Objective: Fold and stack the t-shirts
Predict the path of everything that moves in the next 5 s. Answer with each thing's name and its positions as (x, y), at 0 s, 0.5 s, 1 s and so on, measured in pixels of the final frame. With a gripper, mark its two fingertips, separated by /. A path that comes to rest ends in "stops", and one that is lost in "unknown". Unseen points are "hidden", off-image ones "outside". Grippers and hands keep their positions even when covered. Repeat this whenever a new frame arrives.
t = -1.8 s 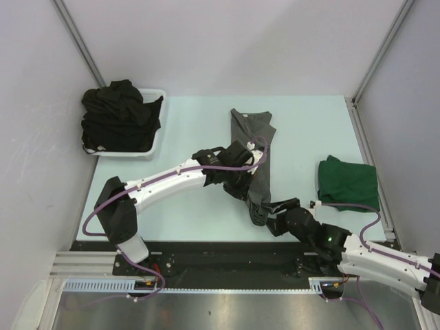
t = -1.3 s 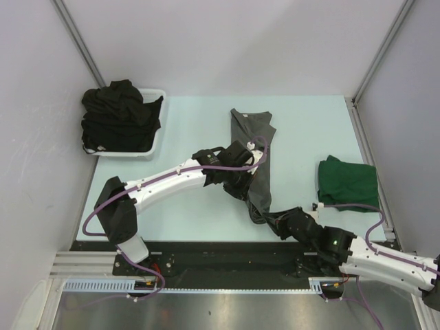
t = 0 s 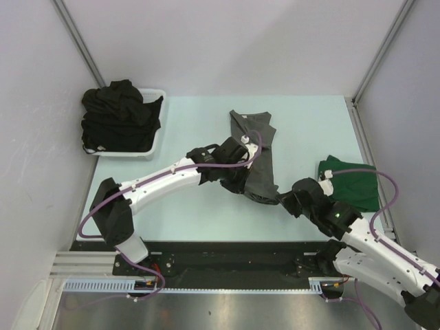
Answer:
dark grey t-shirt: (254, 157) (254, 155) (254, 152) (254, 150) stops
robot's left gripper: (243, 191)/(243, 191) (240, 181)/(240, 181) (238, 171)/(238, 171) (236, 162)/(236, 162) (236, 159)/(236, 159) (236, 157)/(236, 157) (236, 153)/(236, 153) (230, 153)/(236, 154) (229, 153)/(235, 154) (219, 145)/(223, 146) (213, 152)/(216, 153)
robot's right gripper: (278, 197)/(278, 197) (274, 179)/(274, 179) (272, 164)/(272, 164) (271, 157)/(271, 157) (270, 155)/(270, 155) (269, 152)/(269, 152) (268, 150)/(268, 150) (267, 147)/(272, 150) (269, 145)/(275, 148) (268, 157)/(268, 157) (262, 163)/(262, 163)

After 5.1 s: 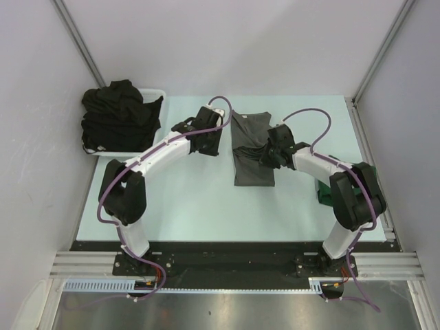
robot's left gripper: (213, 152)/(216, 153) (212, 154)/(215, 155) (211, 155)/(214, 156) (209, 160)/(212, 160) (209, 158)/(213, 159) (212, 153)/(215, 154) (212, 154)/(216, 155) (222, 158)/(222, 158) (240, 173)/(240, 173) (244, 171)/(244, 171) (244, 175)/(244, 175)
robot's right gripper: (260, 163)/(260, 163) (255, 159)/(255, 159) (254, 152)/(254, 152) (253, 143)/(253, 143) (259, 142)/(259, 142) (264, 140)/(264, 140) (267, 137)/(267, 137) (270, 141)/(270, 141) (273, 161)/(273, 161) (268, 166)/(268, 166) (265, 170)/(265, 170)

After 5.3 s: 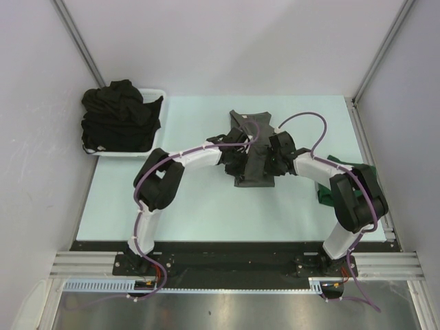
robot's left gripper: (244, 179)/(244, 179) (245, 179)/(245, 179) (244, 180)/(244, 180) (242, 183)/(242, 183) (240, 187)/(240, 187) (240, 188)/(240, 188) (239, 187)/(239, 187) (238, 187)/(238, 187) (239, 163)/(242, 165) (222, 144)/(227, 145) (218, 141)/(224, 142)
robot's right gripper: (265, 172)/(265, 172) (266, 180)/(266, 180) (265, 180)/(265, 180) (264, 186)/(264, 186) (263, 192)/(263, 192) (265, 192)/(265, 192) (266, 185)/(266, 185) (266, 182)/(267, 182) (267, 155)/(274, 155) (267, 131)/(273, 131) (272, 108)/(279, 108)

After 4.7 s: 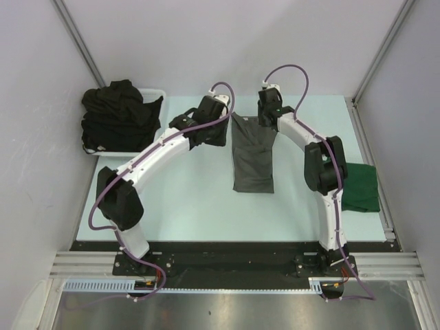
robot's left gripper: (219, 140)/(225, 141) (219, 143)/(224, 144) (223, 145)/(229, 145) (223, 140)/(229, 140) (222, 141)/(227, 141) (223, 141)/(228, 142) (223, 141)/(228, 142) (232, 132)/(238, 132) (225, 128)/(231, 127) (234, 122)/(242, 119) (228, 120)/(237, 115)
robot's right gripper: (263, 122)/(270, 122) (275, 106)/(282, 107) (280, 110)/(286, 112) (273, 113)/(279, 115) (271, 115)/(276, 118) (269, 116)/(275, 119) (271, 118)/(271, 118) (271, 120)/(271, 120) (270, 122)/(270, 122) (265, 126)/(265, 126) (264, 126)/(264, 126)

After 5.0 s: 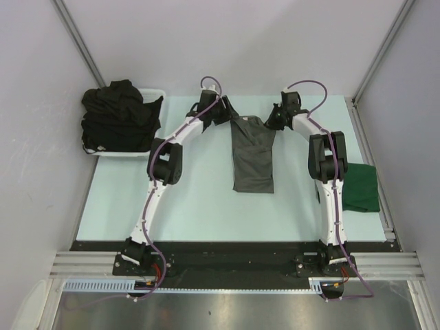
robot's left gripper: (228, 120)/(237, 115) (225, 117)/(233, 113) (227, 119)/(235, 115) (234, 119)/(235, 119) (235, 123)/(235, 123) (236, 127)/(236, 127) (234, 125)/(234, 125) (233, 117)/(233, 117) (233, 116)/(233, 116) (233, 116)/(233, 116) (233, 131)/(233, 131)
robot's right gripper: (264, 126)/(264, 126) (264, 126)/(264, 126) (263, 127)/(263, 127) (263, 126)/(263, 126) (261, 125)/(261, 125) (263, 122)/(263, 122) (264, 123)/(264, 123) (269, 113)/(269, 113) (271, 112)/(271, 112) (271, 109)/(271, 109) (272, 118)/(272, 118)

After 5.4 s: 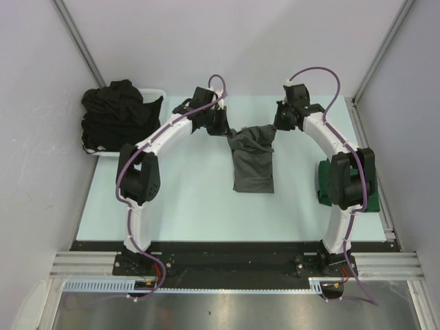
dark grey t-shirt: (252, 159) (253, 162) (253, 166) (253, 169) (254, 170) (254, 171) (254, 173) (254, 174) (253, 175) stops
robot's left gripper: (232, 136)/(232, 136) (236, 143)/(236, 143) (236, 152)/(236, 152) (235, 161)/(235, 161) (235, 170)/(235, 170) (236, 177)/(236, 177) (236, 182)/(236, 182) (236, 184)/(236, 184) (230, 185)/(239, 186) (227, 175)/(246, 178) (228, 167)/(247, 170)
robot's right gripper: (274, 128)/(274, 128) (273, 132)/(273, 132) (273, 139)/(273, 139) (273, 148)/(273, 148) (273, 154)/(273, 154) (274, 169)/(274, 169) (274, 176)/(274, 176) (274, 185)/(274, 185) (270, 181)/(281, 183) (268, 167)/(279, 169) (271, 160)/(282, 163)

